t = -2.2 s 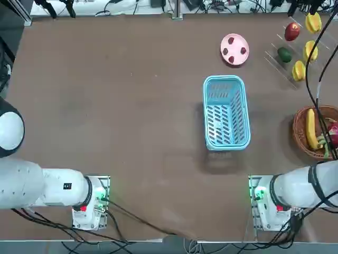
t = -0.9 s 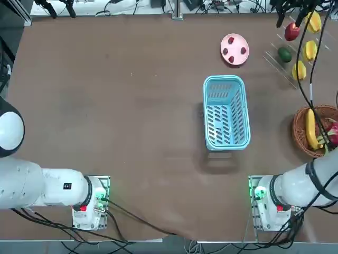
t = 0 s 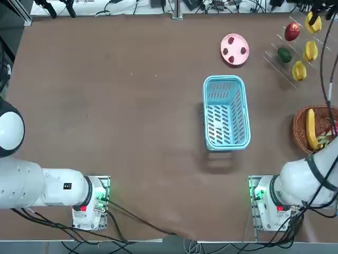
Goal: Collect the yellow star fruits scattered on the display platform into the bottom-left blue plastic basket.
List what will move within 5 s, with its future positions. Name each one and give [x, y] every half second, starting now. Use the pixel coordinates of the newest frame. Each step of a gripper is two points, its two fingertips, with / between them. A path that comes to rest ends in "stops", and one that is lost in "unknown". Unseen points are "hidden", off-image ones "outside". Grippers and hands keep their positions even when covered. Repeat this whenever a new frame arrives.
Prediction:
yellow star fruit: [313, 22] [313, 22] [313, 22] [313, 22] [313, 22] [313, 22] [313, 22] [313, 21] [311, 19] [299, 19] [270, 31]
right gripper: [311, 24]/[327, 19] [318, 24]/[333, 20] [322, 23]/[335, 19] [314, 22]/[327, 16] [309, 26]/[321, 19] [310, 24]/[321, 18] [312, 21]/[319, 16] [311, 20]/[318, 15] [310, 17]/[316, 13] [297, 15]/[304, 13] [267, 25]/[274, 24]

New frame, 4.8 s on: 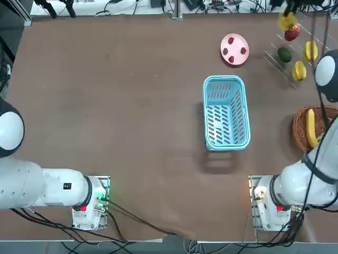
yellow star fruit: [287, 21] [253, 41] [235, 72] [230, 101] [227, 124] [220, 125] stops
right gripper: [286, 15]/[292, 14] [249, 35]/[257, 35] [232, 67]/[239, 68] [227, 96]/[234, 97] [226, 92]/[240, 94] [256, 43]/[272, 47] [280, 39]/[295, 40] [303, 35]/[319, 33] [318, 36]/[334, 34] [318, 45]/[333, 45] [313, 45]/[327, 46]

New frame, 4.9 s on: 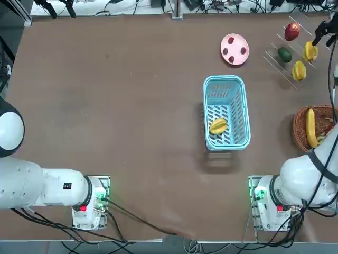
yellow star fruit: [219, 126] [219, 126] [219, 126] [219, 126] [219, 126] [219, 126] [219, 126] [219, 126] [219, 126] [222, 134] [222, 135]
yellow star fruit: [311, 51] [311, 51] [311, 51] [311, 50] [309, 49] [306, 41] [276, 47] [251, 70] [231, 96] [214, 104] [214, 111]
right gripper: [314, 45]/[328, 46] [312, 46]/[324, 47] [310, 48]/[321, 49] [310, 49]/[318, 49] [308, 47]/[315, 47] [305, 37]/[313, 37] [274, 42]/[281, 42] [252, 60]/[260, 60] [236, 80]/[245, 80] [227, 90]/[241, 91] [260, 56]/[277, 59]

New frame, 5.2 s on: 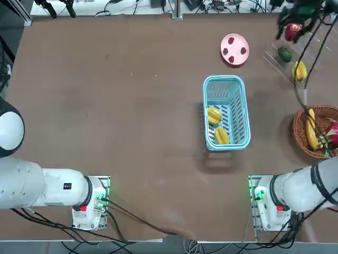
yellow star fruit: [299, 71] [299, 71] [299, 71] [299, 71] [299, 71] [299, 71] [300, 67] [301, 59] [277, 69] [253, 80] [232, 95]
right gripper: [277, 39]/[295, 42] [303, 46]/[318, 45] [306, 64]/[320, 63] [304, 67]/[317, 67] [302, 69]/[313, 69] [301, 71]/[309, 71] [301, 67]/[308, 67] [303, 58]/[309, 58] [277, 68]/[284, 67] [252, 77]/[258, 77] [232, 88]/[240, 88]

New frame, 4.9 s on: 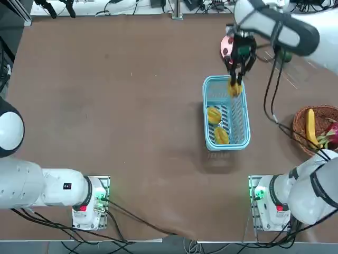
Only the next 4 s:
yellow star fruit: [234, 87] [227, 118] [226, 122] stops
right gripper: [232, 85]/[239, 85] [231, 97]/[242, 97] [247, 50]/[265, 52] [295, 16]/[319, 15] [308, 13]/[332, 11] [299, 15]/[322, 13] [296, 15]/[318, 12] [289, 16]/[312, 12] [293, 14]/[315, 11]

